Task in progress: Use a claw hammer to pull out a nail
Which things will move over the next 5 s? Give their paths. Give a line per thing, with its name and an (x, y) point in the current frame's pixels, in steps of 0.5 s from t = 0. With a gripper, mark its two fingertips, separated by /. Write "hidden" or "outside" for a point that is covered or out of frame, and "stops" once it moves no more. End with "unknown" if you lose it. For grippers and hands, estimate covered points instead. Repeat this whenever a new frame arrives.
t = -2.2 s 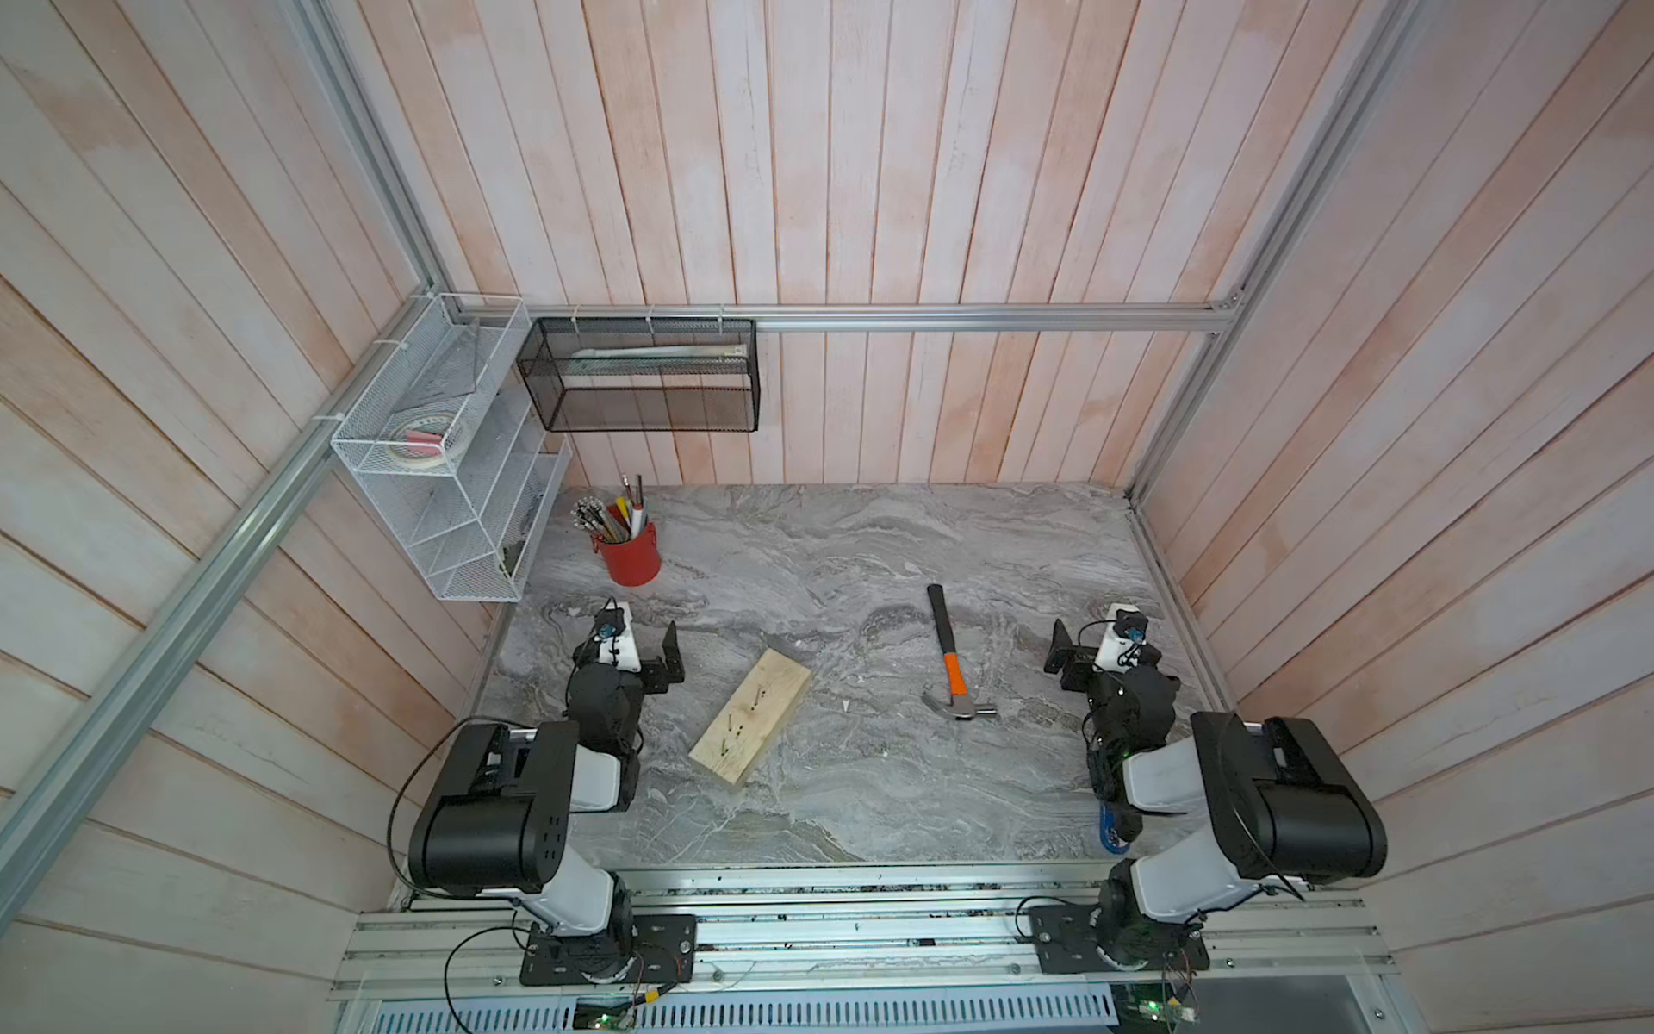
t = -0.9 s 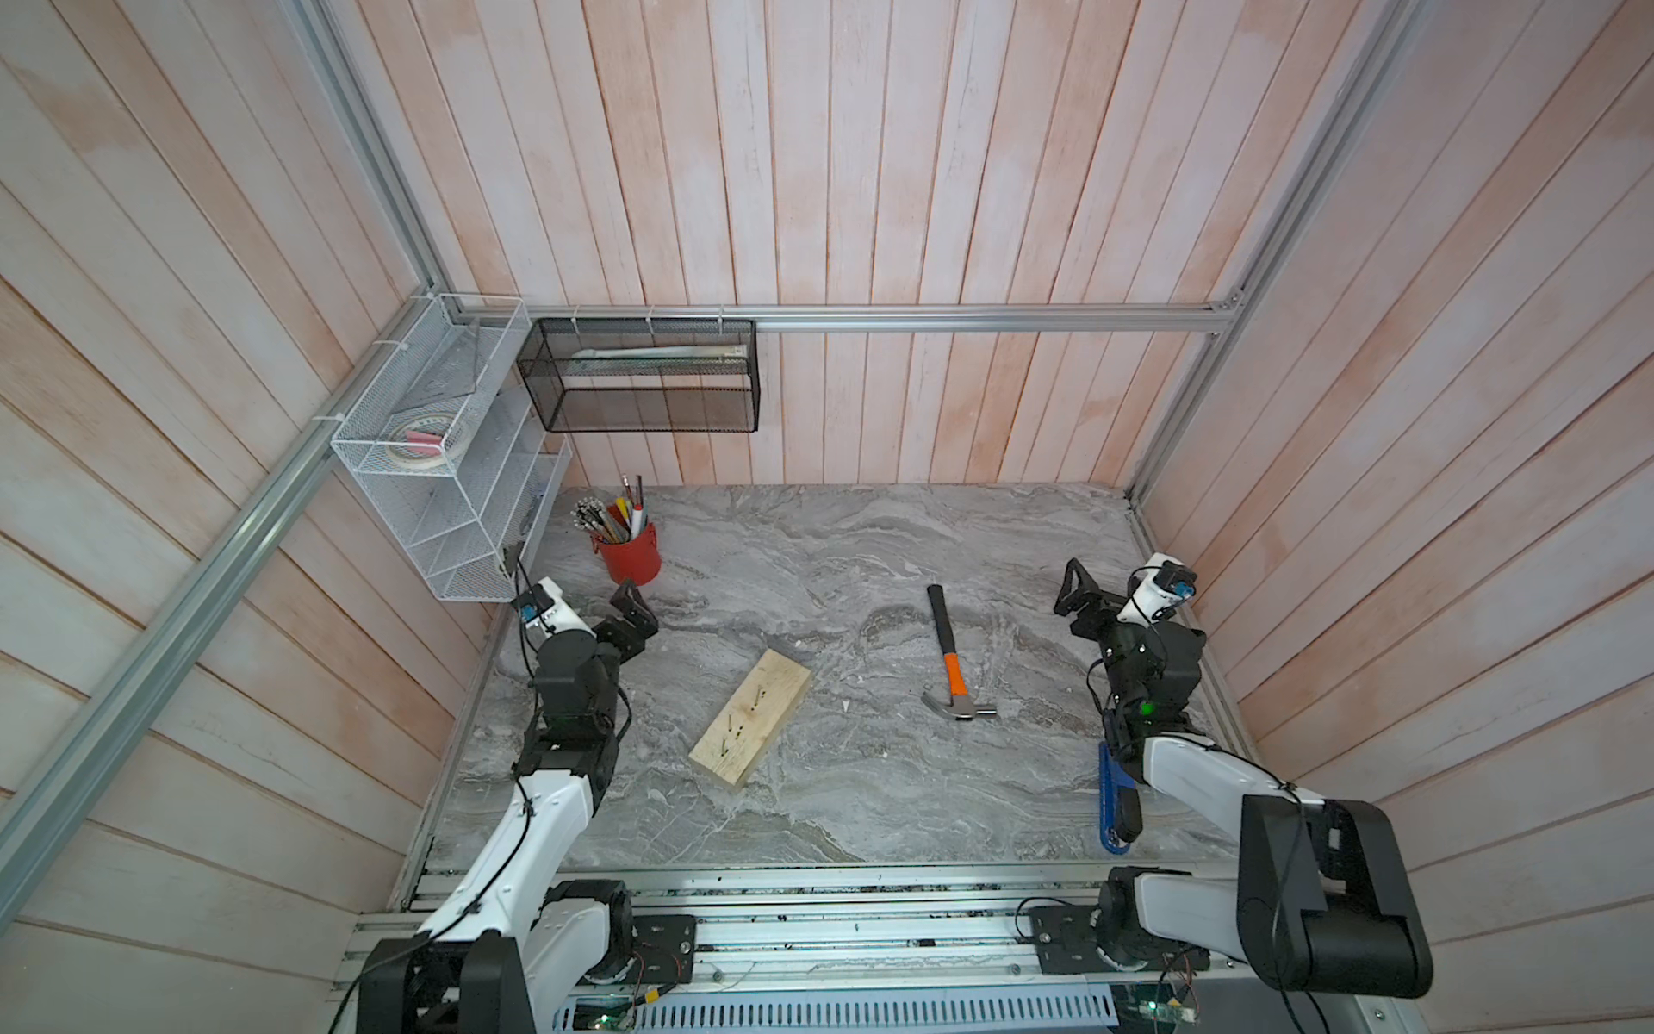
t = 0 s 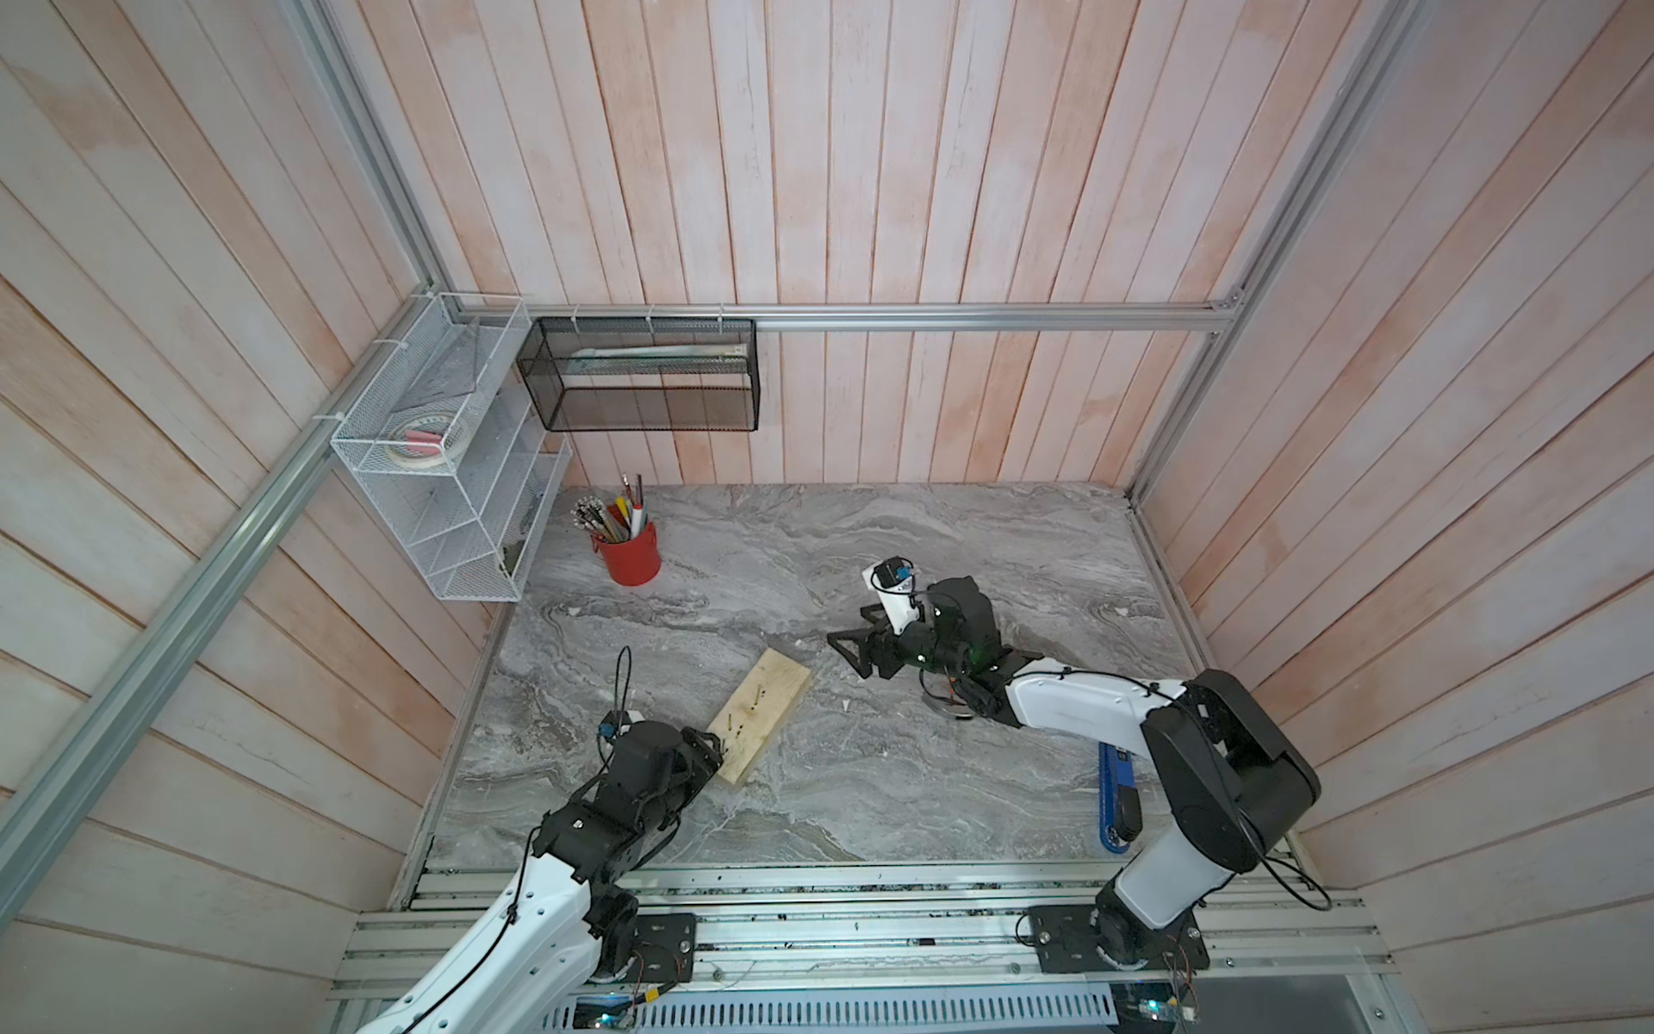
wooden block: (749, 716) (762, 707) (788, 691) (813, 676) (826, 670) stops
small metal nail: (757, 695) (771, 688) (799, 675) (823, 662) (836, 657) (840, 657) (840, 657) (840, 657) (840, 657) (840, 657) hidden
robot's left gripper: (686, 775)/(715, 741) (703, 758)/(718, 738) (724, 720)/(737, 705) (748, 675)/(761, 662) (760, 658)/(773, 646) (725, 639)/(754, 619) (718, 638)/(765, 624) (719, 643)/(768, 634) (766, 642)/(811, 645) (874, 648)/(912, 665) (927, 651)/(957, 672)
robot's right gripper: (830, 638)/(860, 614) (806, 660)/(830, 640) (827, 668)/(851, 652) (853, 666)/(877, 656) (868, 661)/(892, 656) (909, 611)/(945, 610) (932, 591)/(965, 592) (925, 598)/(952, 597) (935, 603)/(948, 603) (944, 581)/(957, 580) (945, 595)/(959, 593)

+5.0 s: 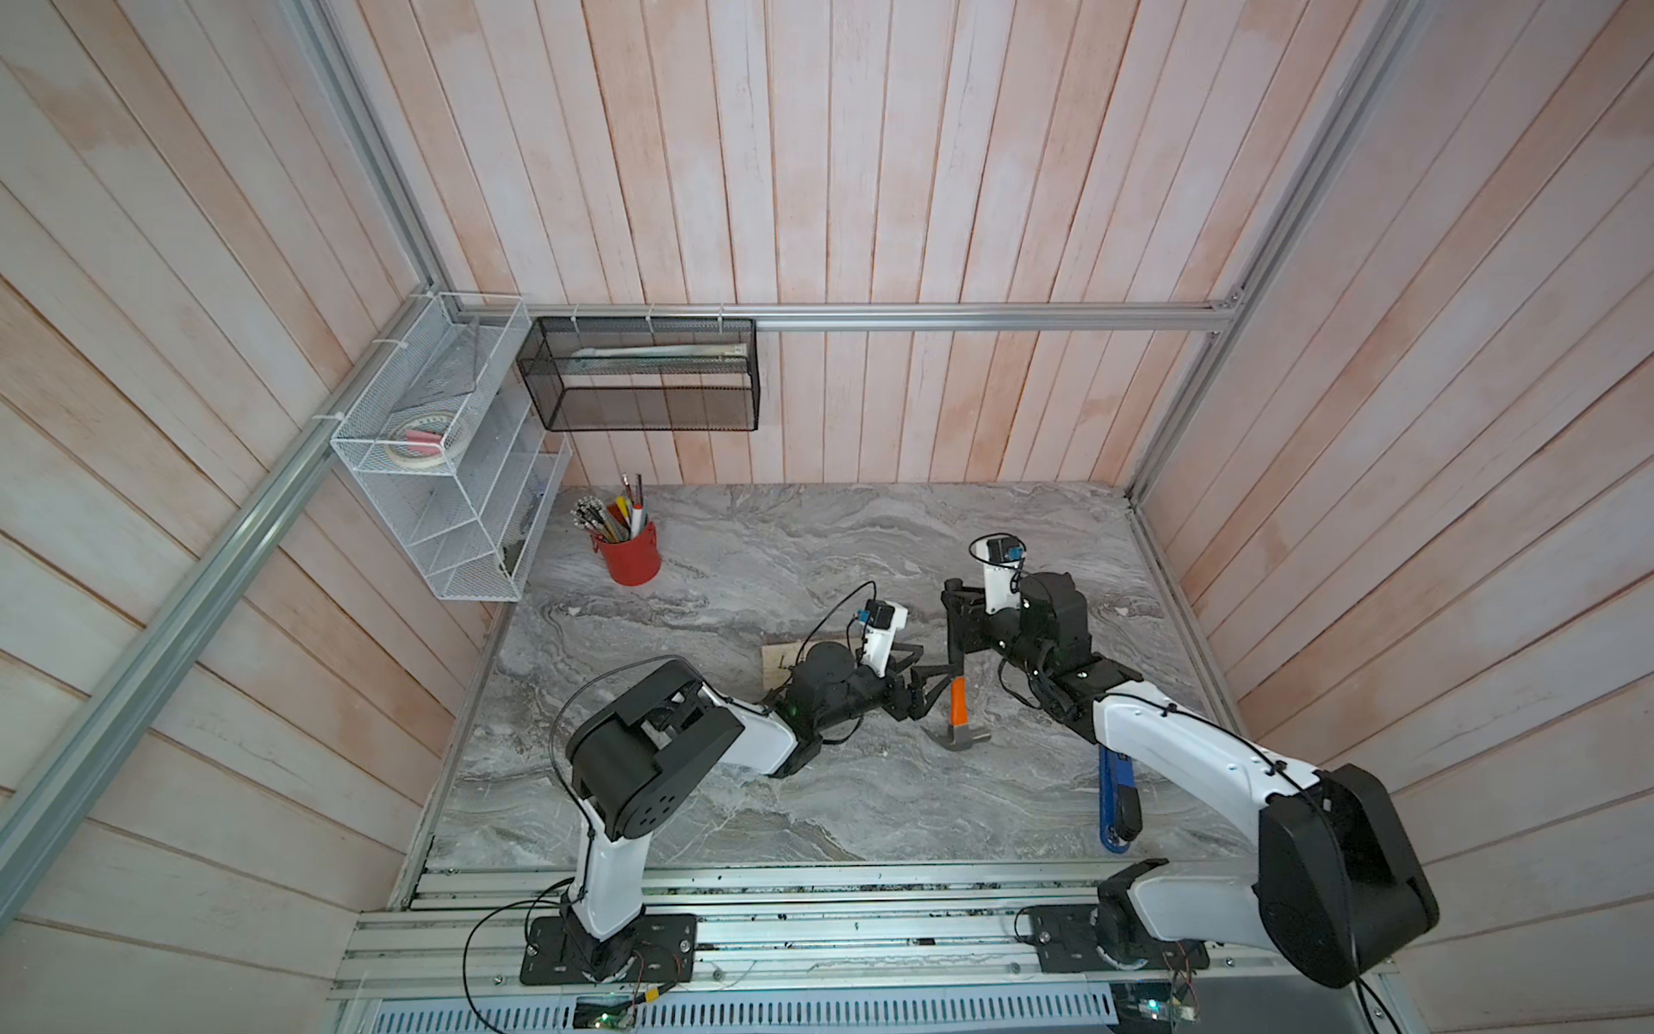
claw hammer with orange and black handle: (959, 677) (953, 688) (946, 689) (942, 688) (939, 689) (936, 683) (919, 649) (897, 613) (858, 620) stops
robot's left gripper: (924, 651)/(955, 671) (947, 667)/(966, 682) (953, 666)/(959, 672) (951, 668)/(957, 675) (951, 670)/(957, 677) (924, 667)/(943, 690) (851, 648)/(870, 667) (760, 642)/(778, 642) (754, 668)/(770, 662) stops
robot's right gripper: (945, 595)/(958, 593) (944, 607)/(957, 604) (948, 608)/(961, 605) (930, 605)/(960, 602) (930, 598)/(944, 597) (918, 602)/(932, 598) (932, 565)/(949, 561) (877, 528)/(894, 523) (837, 537)/(853, 532) stops

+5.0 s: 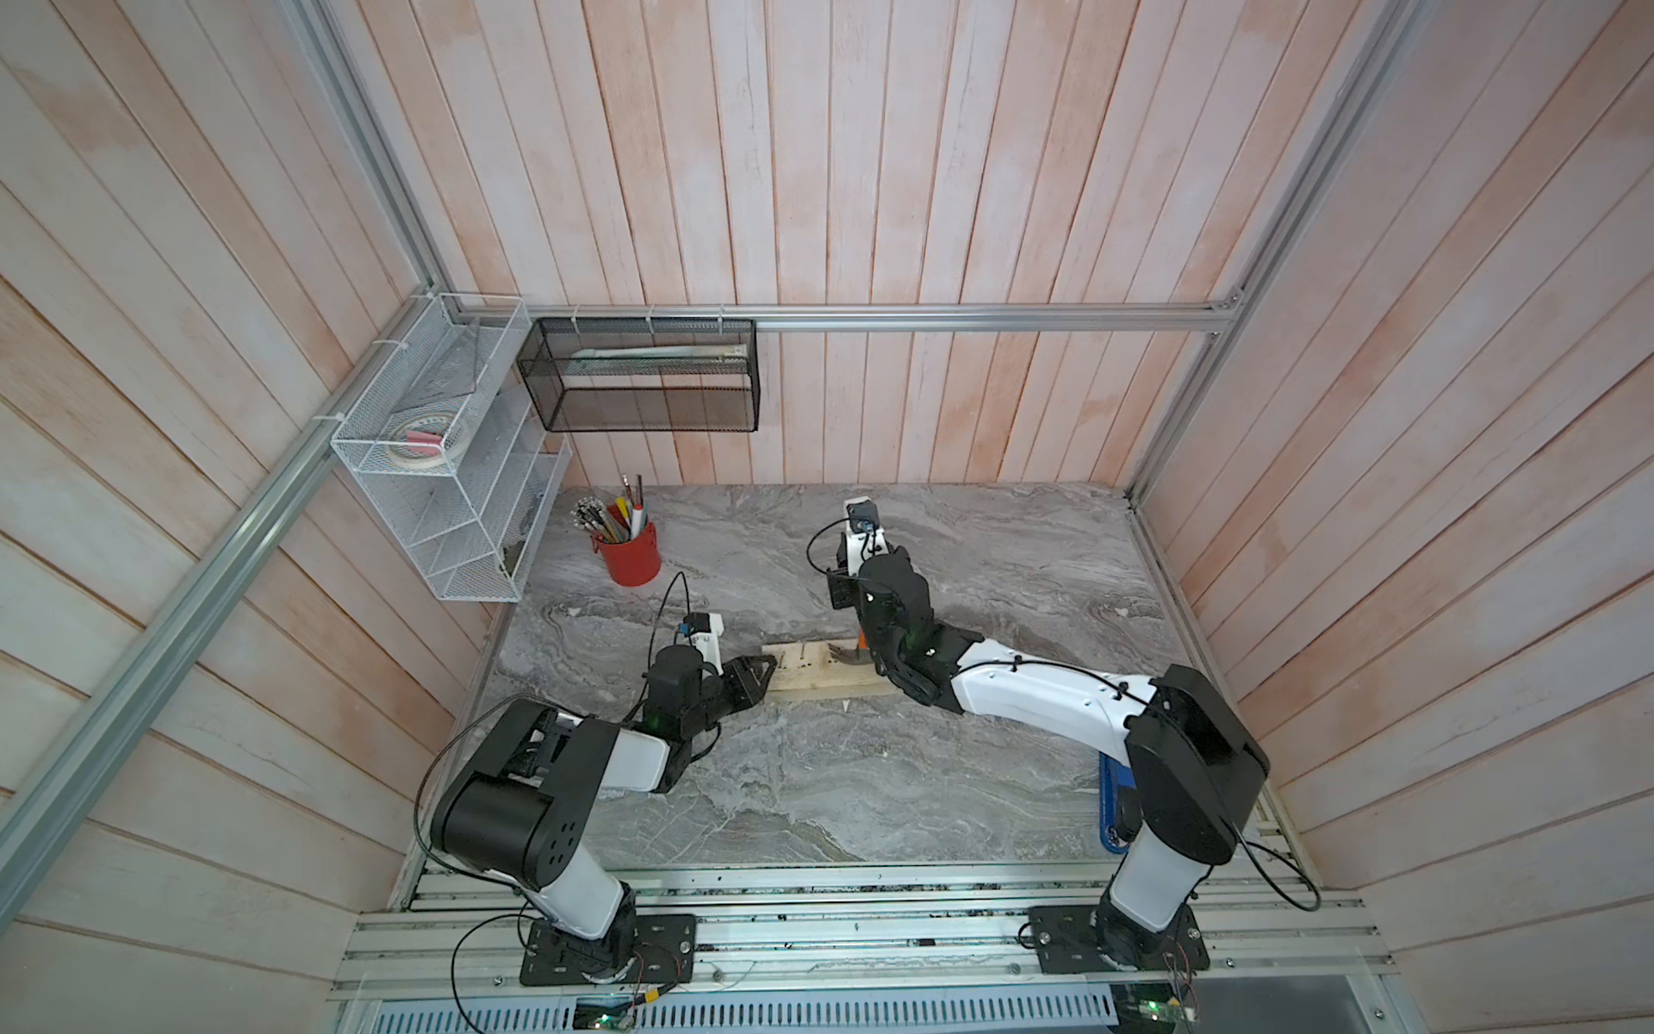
claw hammer with orange and black handle: (861, 618) (880, 618) (890, 617) (901, 617) (911, 621) (923, 628) (929, 615) (929, 620) (929, 636) (927, 642) (894, 626)
small metal nail: (840, 657) (844, 650) (849, 648) (854, 645) (860, 642) (869, 646) (877, 646) (882, 662) (884, 681) (868, 685) (790, 676)
robot's left gripper: (762, 667)/(775, 661) (762, 666)/(775, 661) (762, 666)/(775, 662) (762, 666)/(775, 662) (762, 666)/(775, 662) (759, 673)/(773, 669) (804, 669)/(826, 681) (859, 674)/(881, 700) (880, 692)/(881, 694) (877, 691)/(877, 692) (775, 659)/(776, 659)
robot's right gripper: (843, 534)/(860, 531) (880, 529)/(895, 528) (902, 528)/(917, 528) (921, 530)/(935, 532) (943, 536)/(955, 539) (978, 551)/(989, 556) (957, 501)/(969, 505) (936, 528)/(949, 530) (928, 534)/(942, 535) (920, 555)/(934, 551) (872, 542)/(889, 538)

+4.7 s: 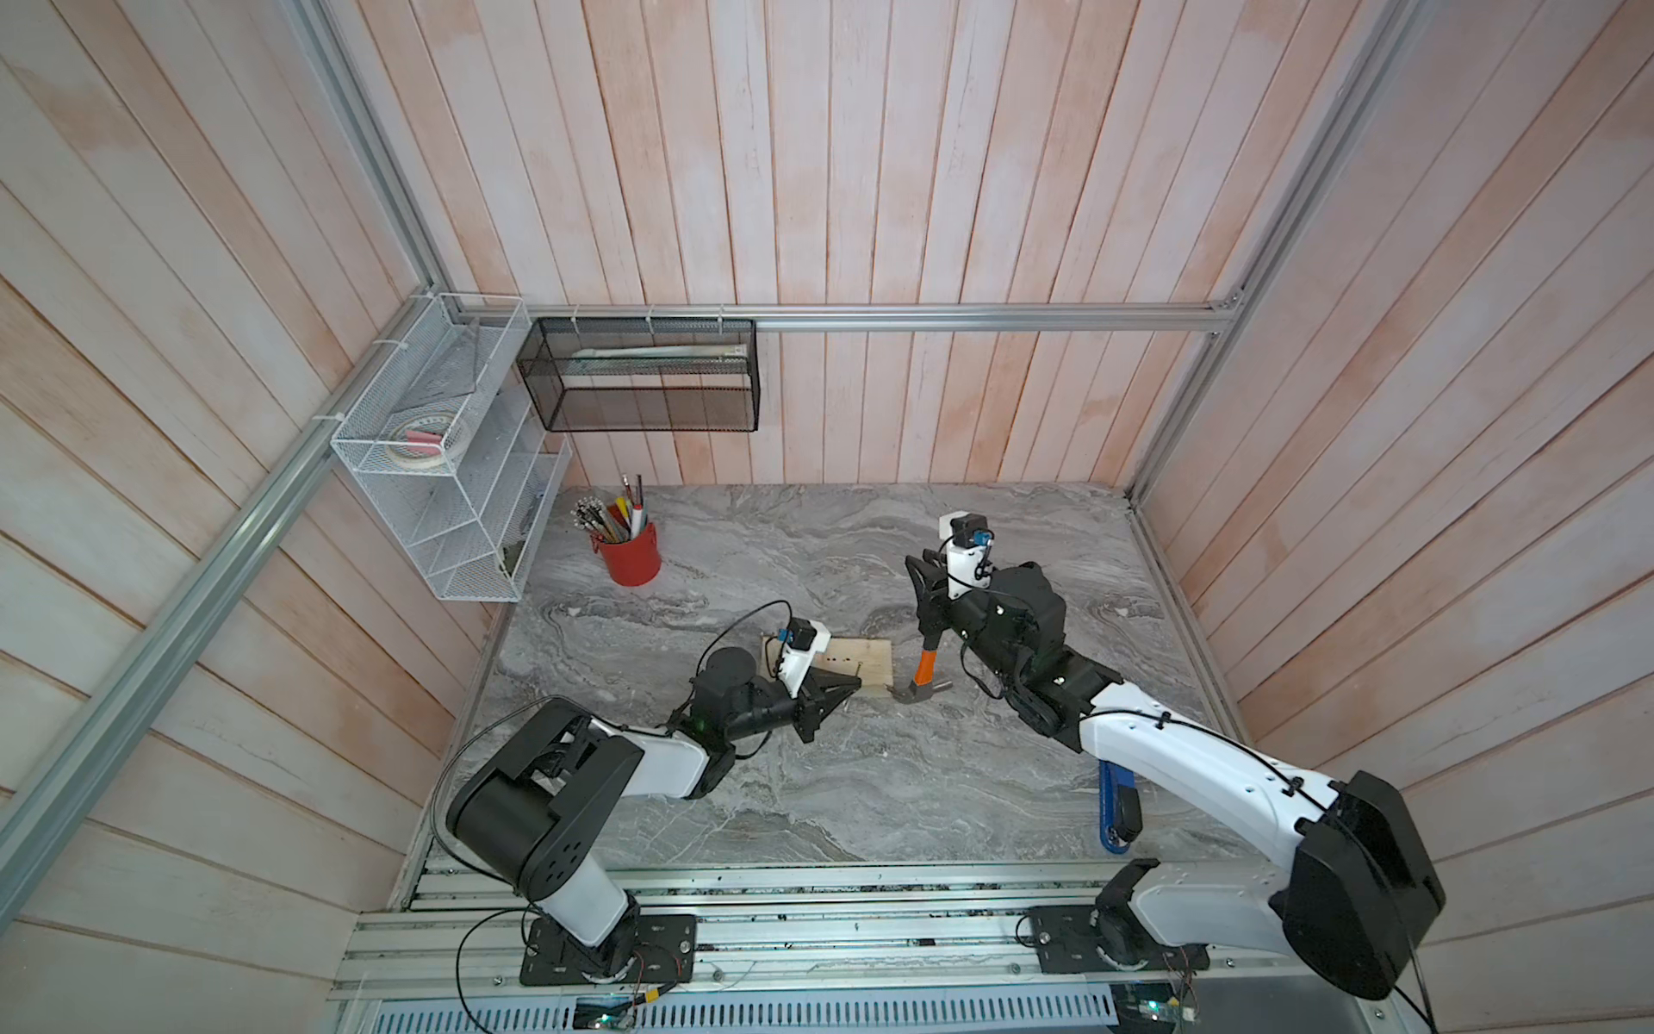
claw hammer with orange and black handle: (925, 644) (879, 618) (864, 616) (857, 613) (853, 610) (851, 610) (845, 607) (841, 608) (852, 610) (860, 610) (865, 610)
small metal nail: (861, 685) (755, 672) hidden (731, 701) stops
robot's left gripper: (858, 682)/(859, 682) (752, 665)/(752, 664) (728, 686)/(733, 684) (725, 684)/(742, 678) (767, 668)/(777, 663) (777, 674)/(786, 669) stops
robot's right gripper: (908, 558)/(923, 553) (857, 528)/(874, 524) (838, 528)/(854, 524) (835, 527)/(851, 523) (830, 523)/(846, 520) (828, 524)/(844, 520) (821, 518)/(837, 514) (818, 528)/(834, 524) (848, 527)/(864, 525) (860, 527)/(875, 526) (867, 528)/(882, 527)

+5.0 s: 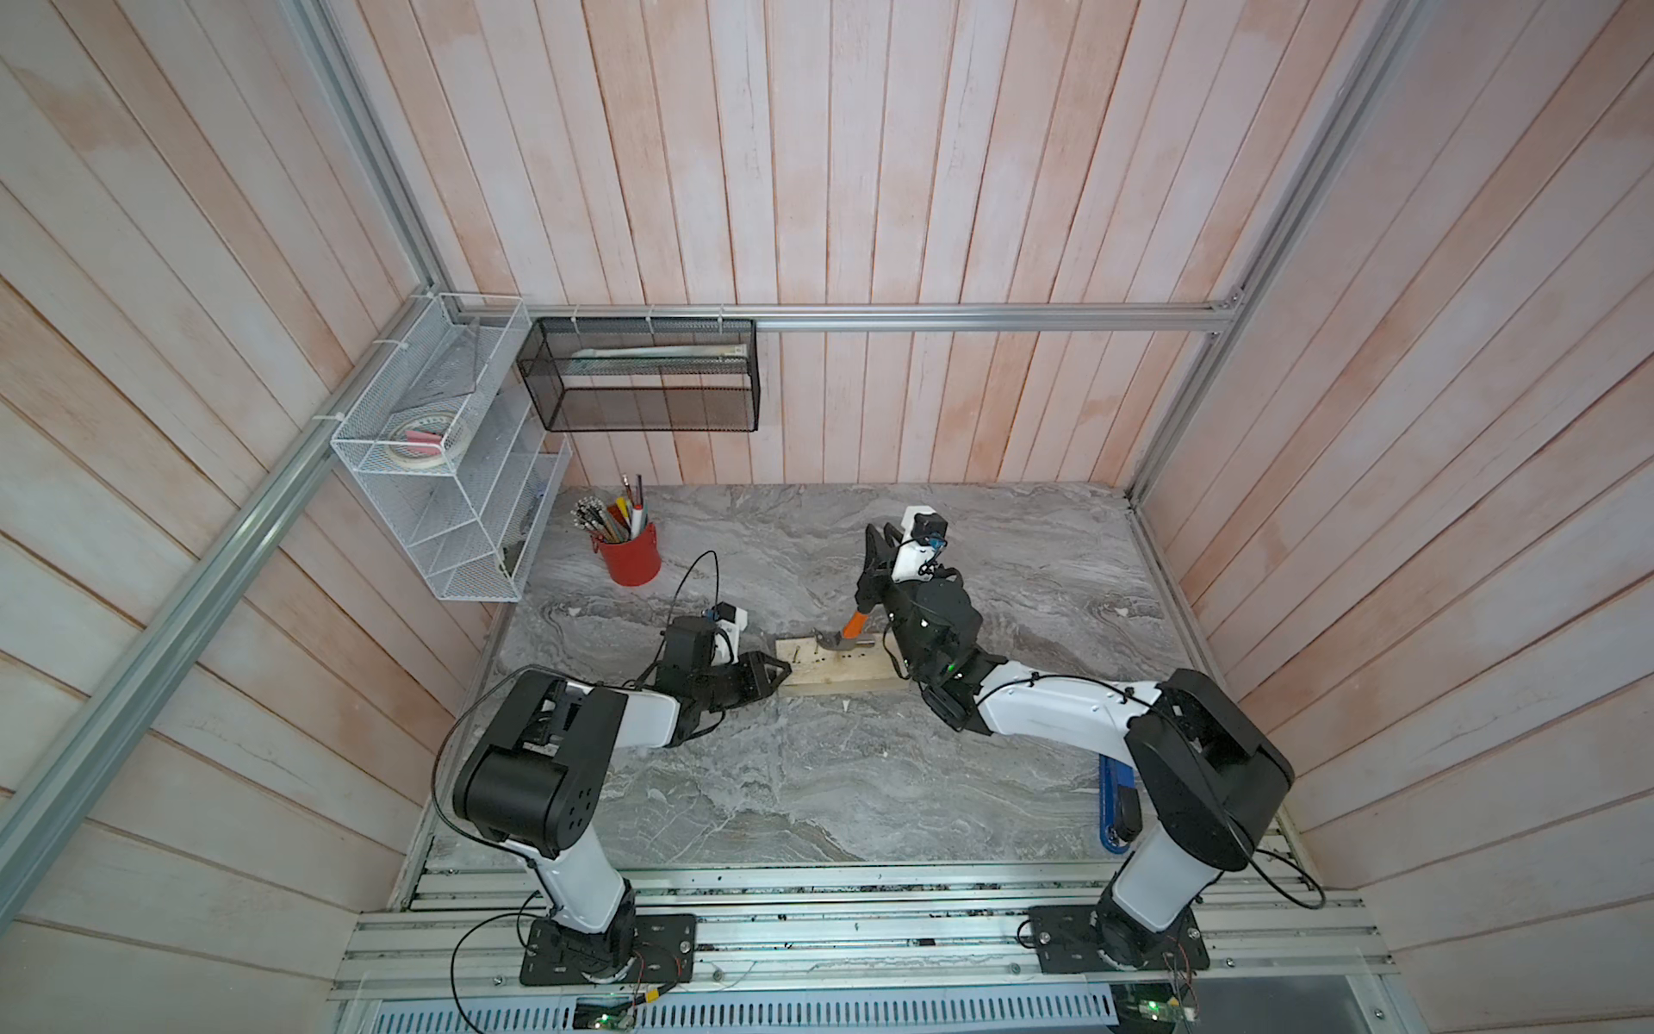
robot's left gripper: (777, 675)/(790, 671) (777, 675)/(790, 671) (777, 675)/(790, 671) (777, 675)/(790, 670) (777, 674)/(790, 670) (777, 658)/(791, 657) (827, 665)/(843, 676) (839, 673)/(844, 678) (844, 685)/(845, 686) stops
robot's right gripper: (868, 528)/(883, 527) (884, 529)/(898, 530) (896, 530)/(910, 532) (913, 535)/(926, 537) (928, 544)/(940, 548) (916, 519)/(930, 521) (901, 517)/(915, 518) (897, 519)/(912, 519) (903, 523)/(917, 524) (878, 529)/(893, 524) (858, 533)/(875, 526)

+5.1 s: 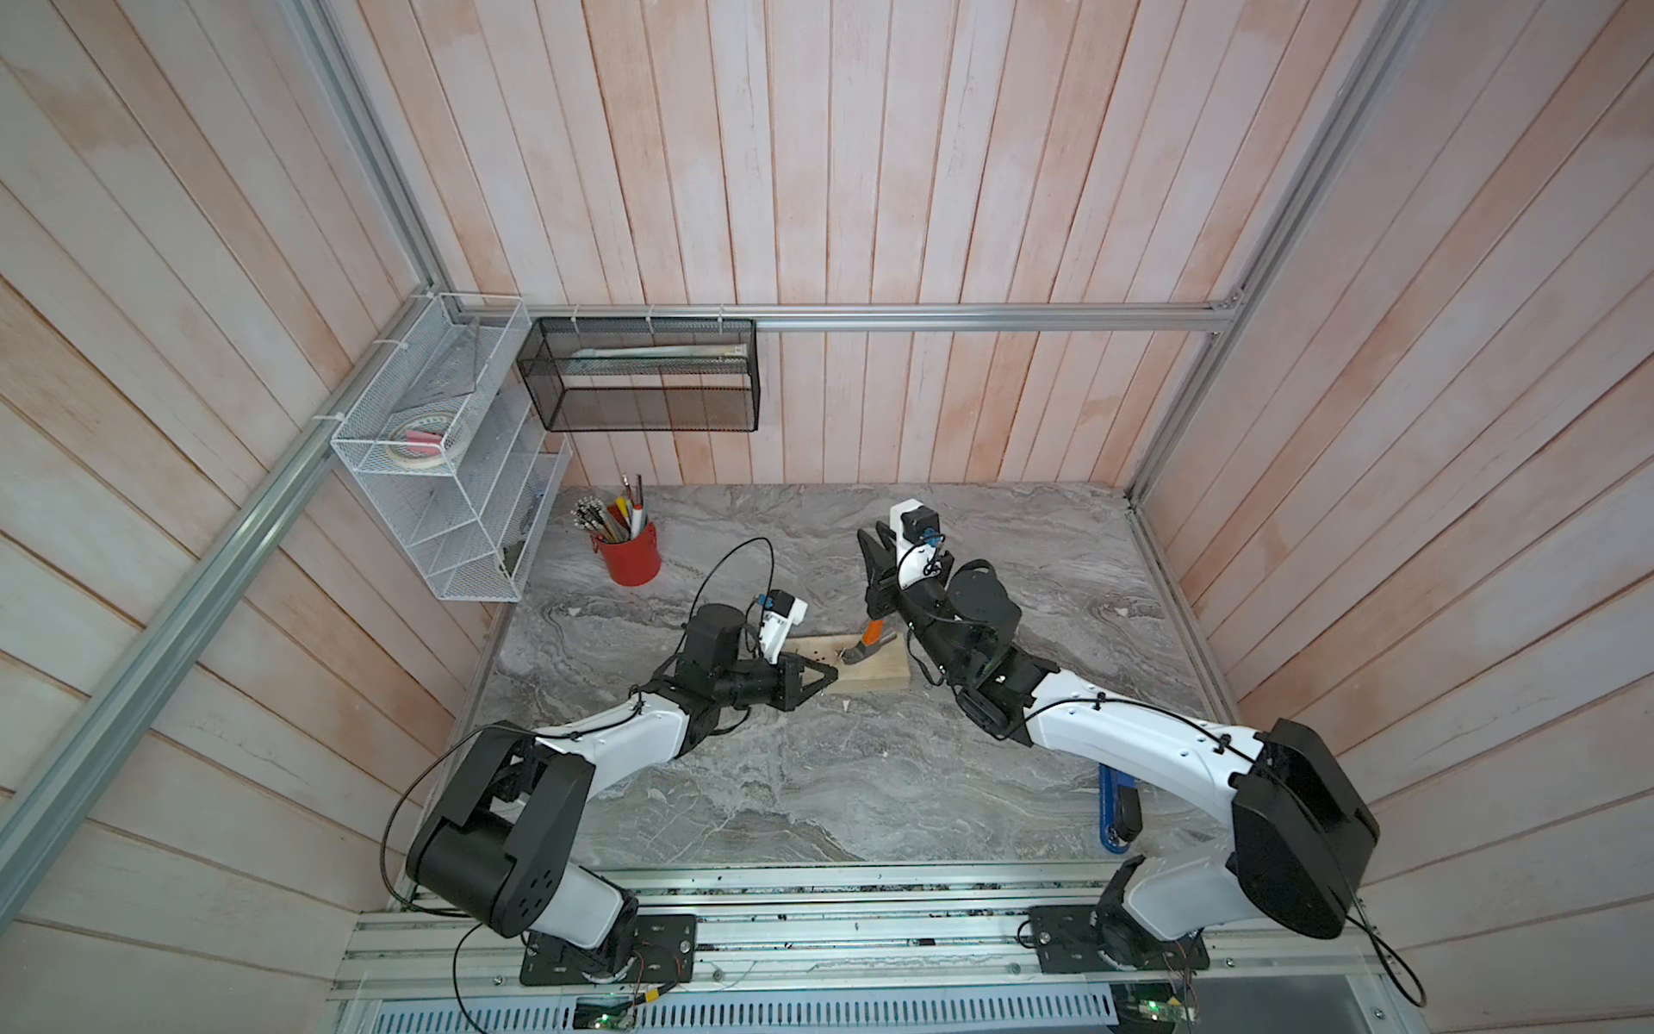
claw hammer with orange and black handle: (879, 615) (889, 636) (866, 641) (855, 637) (842, 628) (835, 626) (824, 620) stops
robot's left gripper: (835, 674)/(836, 675) (804, 646)/(805, 646) (729, 677)/(730, 677) (719, 698)/(728, 693) (727, 680)/(741, 673) (768, 655)/(780, 650) (771, 662)/(782, 657) (773, 663)/(782, 658) (773, 661)/(783, 656) (774, 642)/(784, 638) (774, 645)/(782, 640)
robot's right gripper: (860, 532)/(876, 525) (864, 550)/(880, 544) (851, 550)/(868, 546) (845, 547)/(862, 544) (823, 537)/(840, 533) (812, 536)/(828, 532) (799, 535)/(815, 531) stops

